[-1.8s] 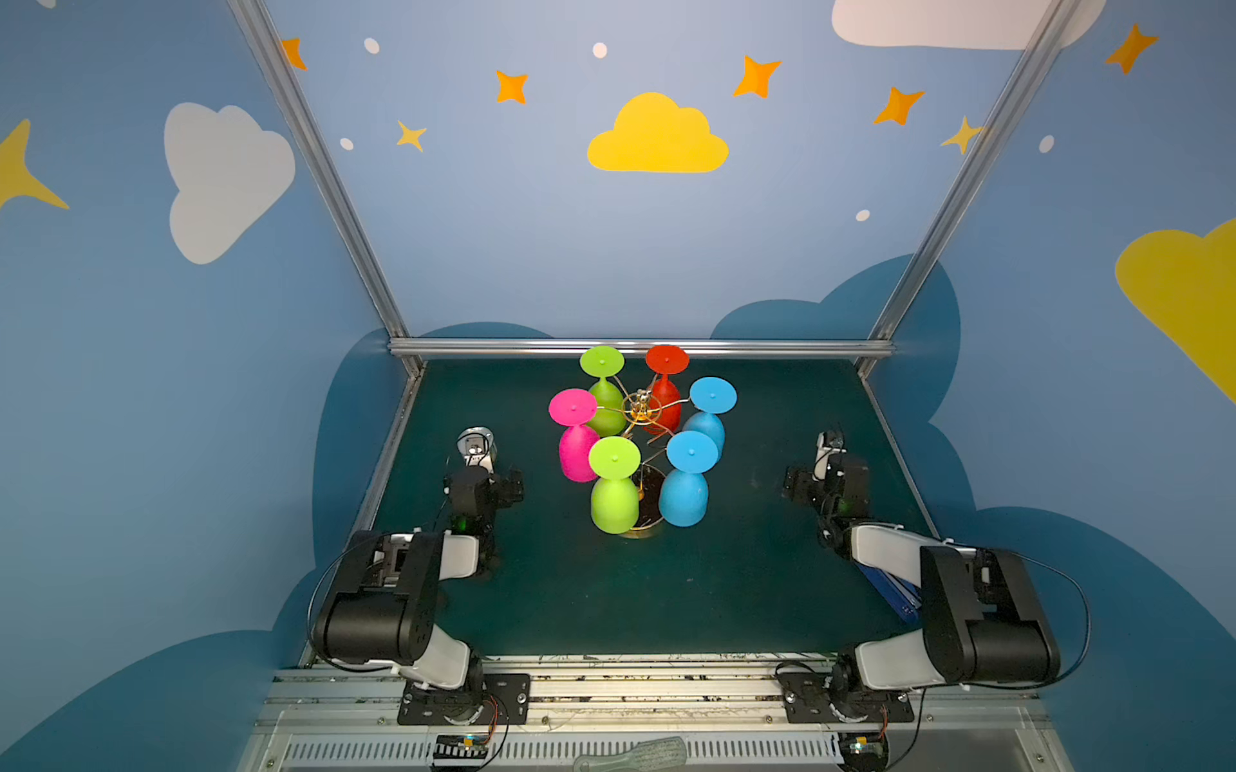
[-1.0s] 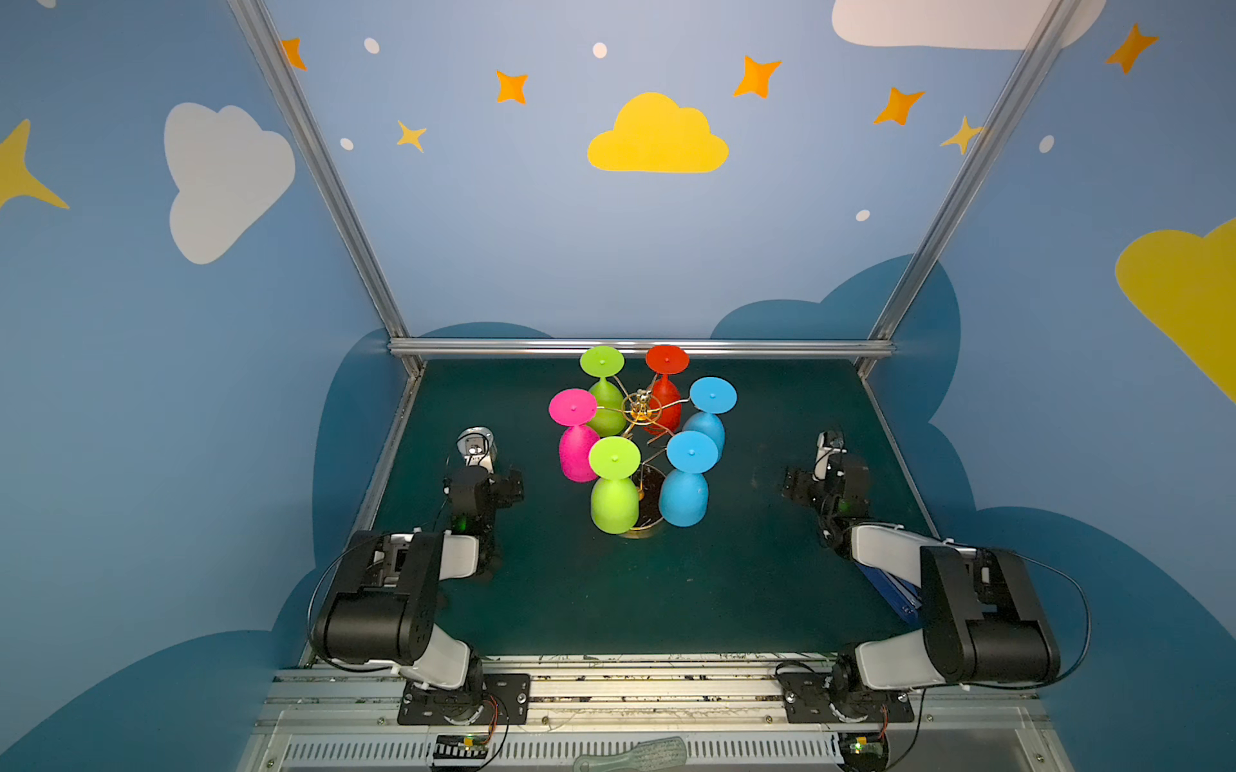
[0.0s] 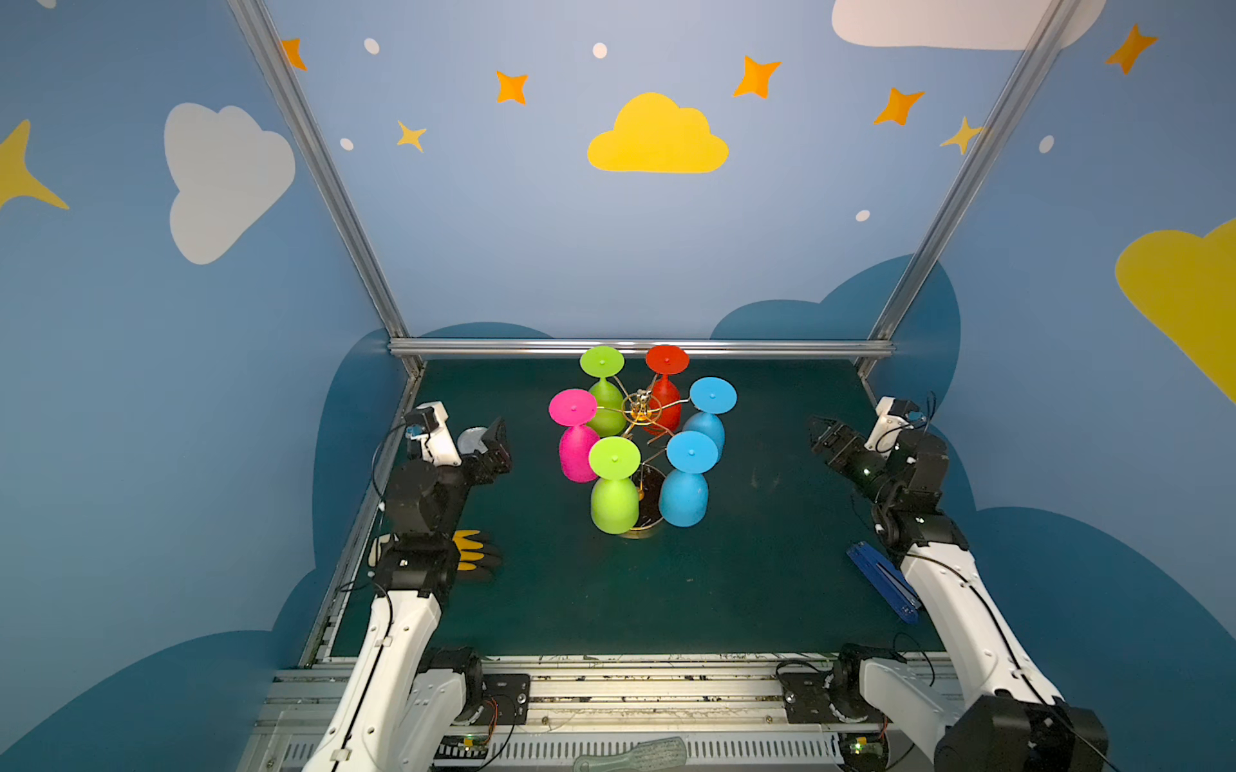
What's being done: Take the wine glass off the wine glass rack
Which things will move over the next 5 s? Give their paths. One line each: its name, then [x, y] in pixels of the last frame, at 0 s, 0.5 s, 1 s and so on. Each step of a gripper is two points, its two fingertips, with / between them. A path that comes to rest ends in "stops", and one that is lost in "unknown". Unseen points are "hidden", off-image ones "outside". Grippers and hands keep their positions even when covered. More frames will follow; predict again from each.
blue plastic wine glass: [707, 421] [707, 421] [707, 421] [707, 421] [708, 418] [709, 414] [705, 413] [697, 411] [693, 418] [726, 422] [774, 407]
left gripper: [502, 419]/[494, 432] [491, 401]/[480, 411] [492, 399]/[480, 409] [492, 400]/[481, 409] [489, 398]/[477, 408] [486, 396]/[472, 406] [483, 396]/[470, 405] [483, 396]/[469, 405] [483, 396]/[469, 405] [487, 392]/[478, 401] [516, 382]/[513, 390]
right gripper: [813, 419]/[811, 442] [765, 403]/[768, 416] [730, 396]/[737, 410] [720, 394]/[727, 406] [720, 391]/[726, 401] [722, 389]/[726, 395] [718, 389]/[722, 394] [708, 389]/[712, 393] [702, 398]/[706, 402] [733, 404]/[737, 409] [780, 395]/[784, 400]

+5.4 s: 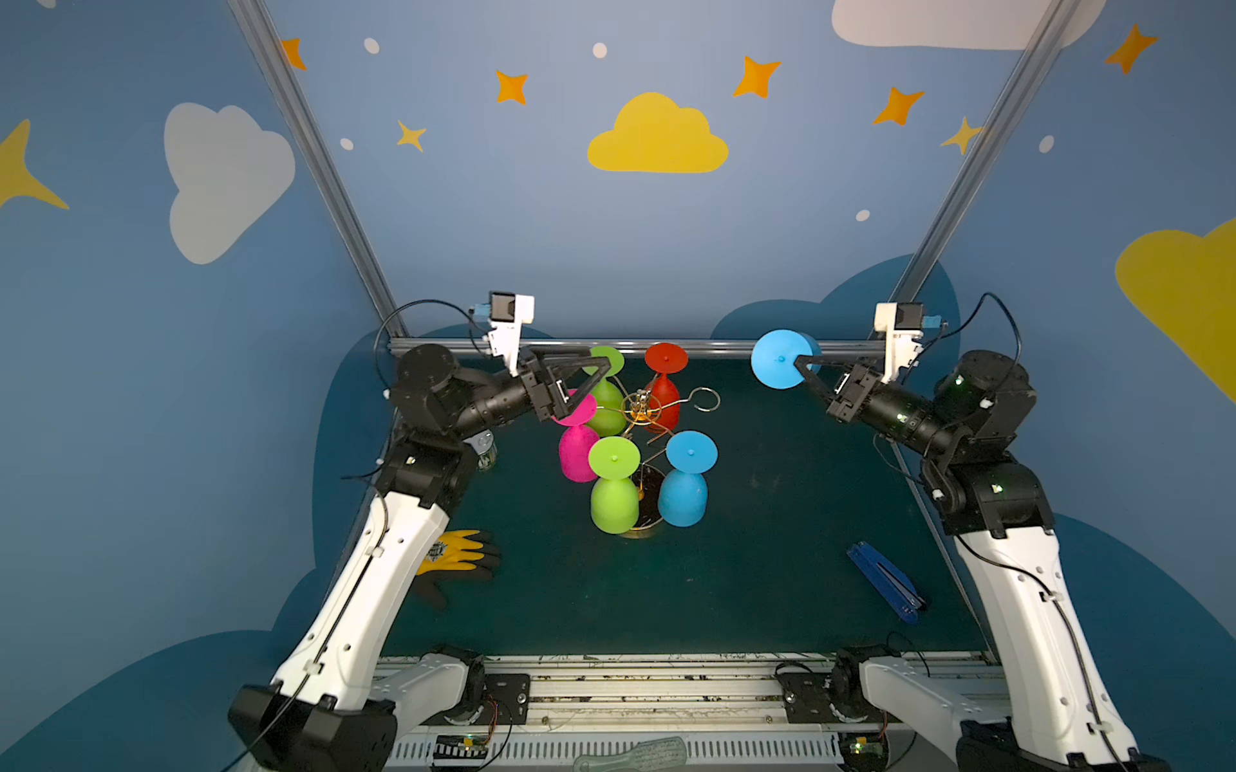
blue plastic wine glass: [786, 359] [735, 360] [718, 360] [706, 346] [701, 340] [701, 342] [701, 342] [709, 340] [743, 351] [761, 380] [744, 387]
left gripper: [610, 359]/[605, 367] [689, 360]/[683, 366] [709, 362]/[704, 365] [703, 341]/[699, 344] [696, 324]/[692, 328] [695, 322]/[691, 326] [694, 322]/[691, 325] [693, 316]/[689, 324] [688, 315]/[683, 328] [670, 312]/[692, 347] [679, 317]/[699, 357]
right gripper: [794, 361]/[798, 365] [744, 367]/[748, 371] [729, 365]/[733, 369] [764, 365]/[745, 378] [776, 358]/[740, 387] [752, 341]/[713, 379] [731, 330]/[691, 367] [732, 339]/[688, 369] [767, 353]/[720, 373] [784, 377]/[737, 398] [767, 386]/[720, 405]

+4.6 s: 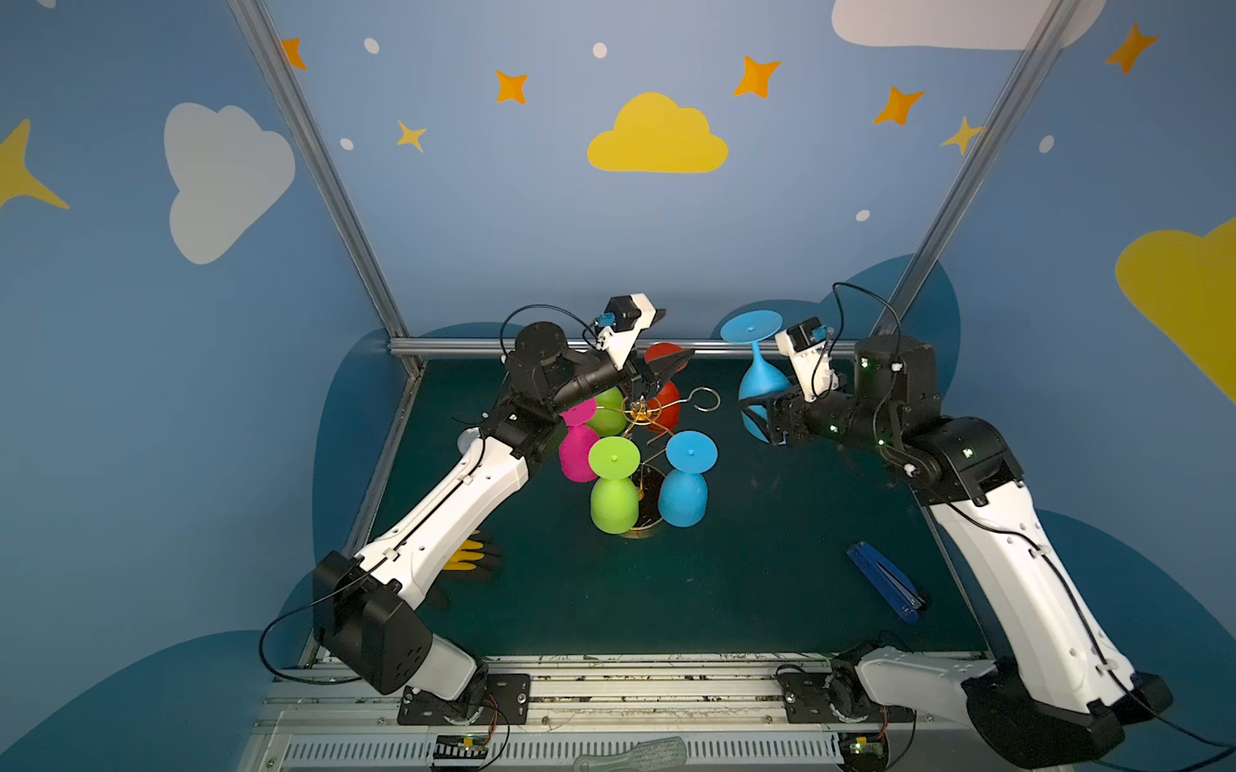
blue plastic wine glass: [763, 386] [739, 387] [724, 389] [720, 384] [724, 375] [730, 372] [731, 371] [733, 366] [779, 377] [822, 392] [791, 391]
left gripper: [666, 311]/[695, 351] [682, 319]/[700, 358] [695, 327]/[703, 352] [695, 327]/[698, 335] [682, 320]/[686, 326] [674, 323]/[679, 329] [670, 326]/[676, 331] [673, 328]/[679, 333] [581, 305]/[623, 330] [466, 319]/[532, 343] [447, 340]/[509, 359]
right gripper: [786, 382]/[738, 403] [762, 387]/[715, 406] [747, 391]/[701, 409] [743, 389]/[699, 406] [758, 382]/[716, 396] [791, 377]/[755, 387] [781, 373]/[764, 385] [775, 370]/[767, 380] [819, 381]/[811, 390] [857, 393]/[851, 400] [816, 387]/[810, 394]

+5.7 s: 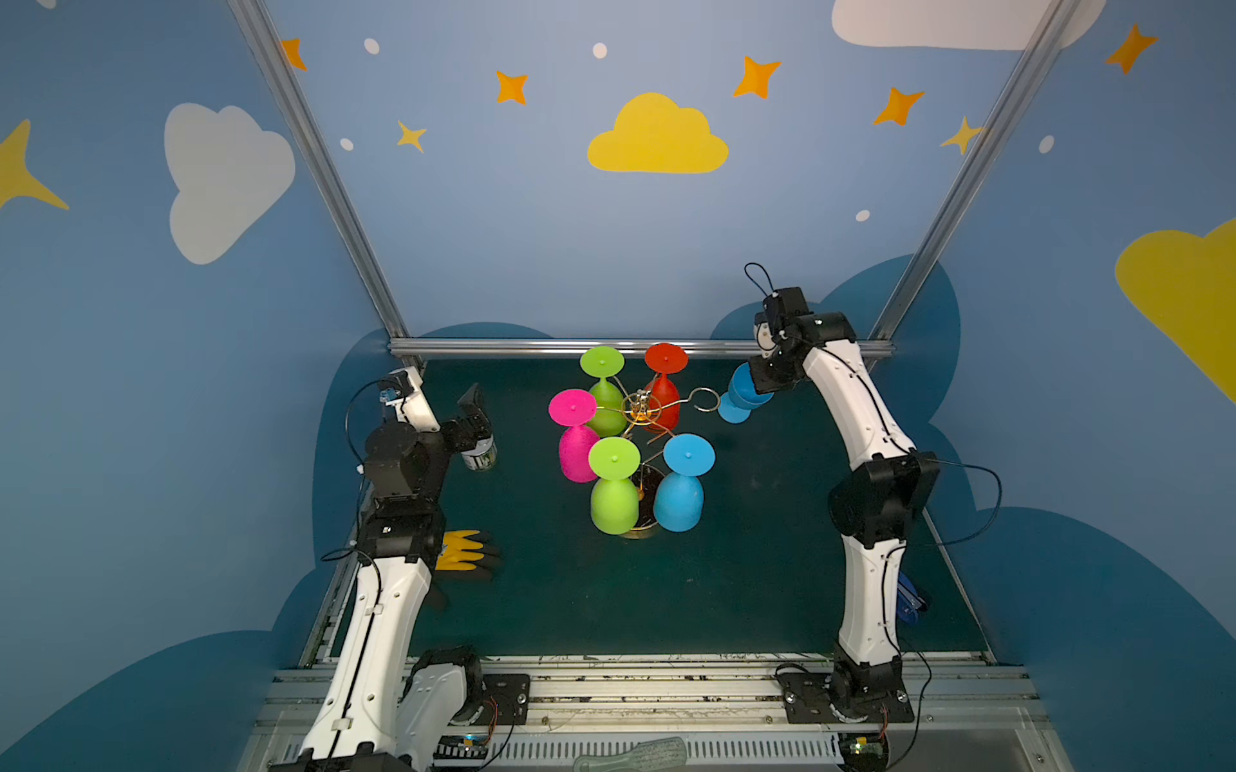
blue plastic wine glass: [682, 486] [682, 486] [682, 486] [682, 486] [682, 486] [682, 486] [682, 486] [682, 486] [682, 486] [682, 486] [698, 466]
right gripper: [759, 380]/[753, 386] [749, 394]/[744, 398] [750, 392]/[744, 396] [754, 386]/[748, 389] [763, 375]/[756, 380] [775, 367]/[775, 382] [755, 410]/[755, 424] [718, 432]/[718, 444] [697, 442]/[701, 452] stops

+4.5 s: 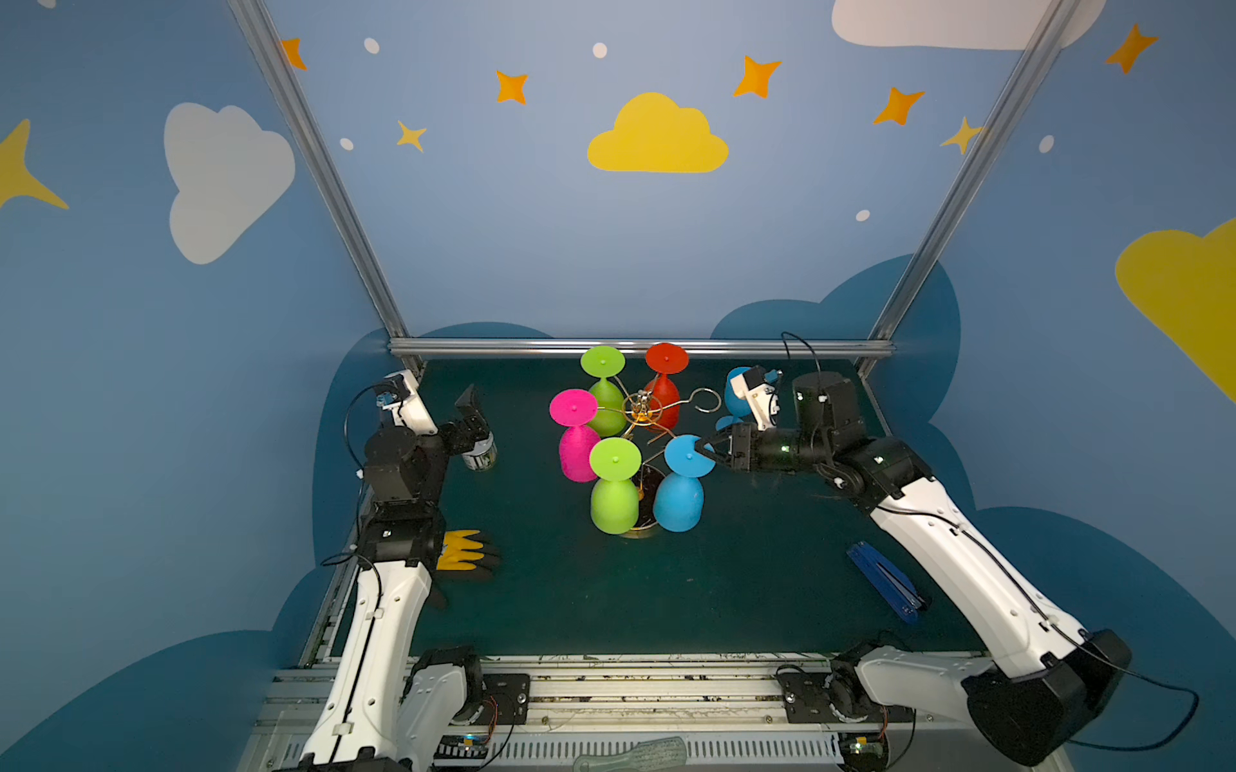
blue plastic wine glass: [682, 486] [698, 466] [699, 462] [693, 450] [684, 446] [674, 442] [680, 459] [709, 482] [780, 446] [780, 365] [739, 363]
left gripper: [421, 369]/[473, 382] [421, 369]/[473, 382] [421, 369]/[473, 382] [421, 369]/[473, 382] [421, 369]/[473, 382] [421, 369]/[473, 382] [421, 369]/[473, 382] [421, 369]/[473, 380] [464, 372]/[502, 367] [606, 359]/[608, 365] [683, 367]/[680, 372]
right gripper: [695, 446]/[699, 454] [695, 439]/[701, 446] [695, 431]/[701, 439] [693, 417]/[699, 425] [686, 411]/[689, 417] [674, 407]/[678, 413] [682, 425]/[686, 430] [707, 450]/[711, 455] [784, 419]/[788, 425] [792, 347]/[796, 353] [749, 349]/[753, 355]

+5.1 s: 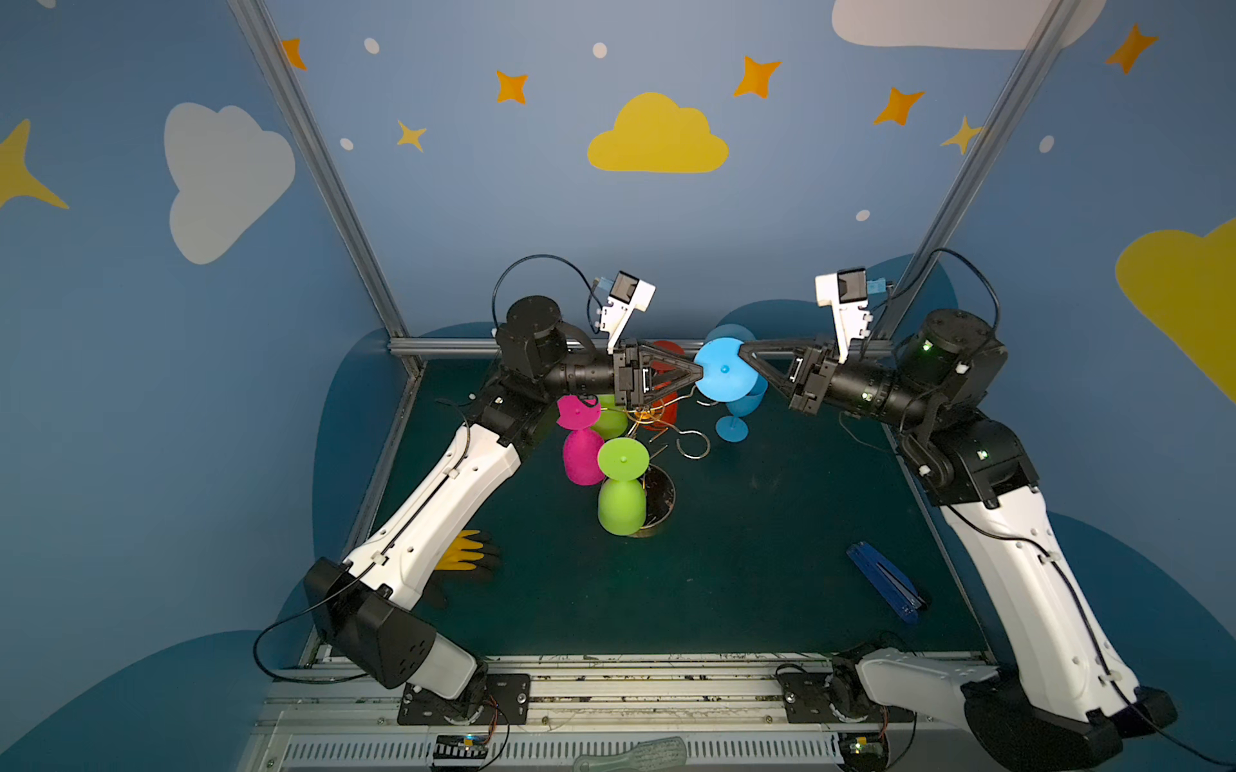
blue plastic wine glass: [728, 363] [717, 363] [710, 362] [700, 353] [686, 346] [686, 347] [686, 347] [693, 347] [733, 366] [735, 395] [724, 400]
left gripper: [703, 369]/[699, 374] [705, 368]/[701, 372] [708, 364]/[704, 368] [697, 346]/[692, 350] [682, 331]/[678, 335] [682, 330]/[678, 334] [679, 329]/[676, 334] [677, 324]/[674, 334] [653, 331]/[665, 353] [647, 340]/[675, 382] [661, 344]/[678, 390]
right gripper: [738, 349]/[742, 355] [728, 349]/[732, 355] [720, 353]/[726, 357] [744, 363]/[734, 378] [753, 356]/[722, 394] [718, 334]/[689, 385] [709, 343]/[666, 379] [714, 352]/[669, 379] [754, 371]/[707, 389] [757, 395]/[710, 417] [745, 401]/[699, 423]

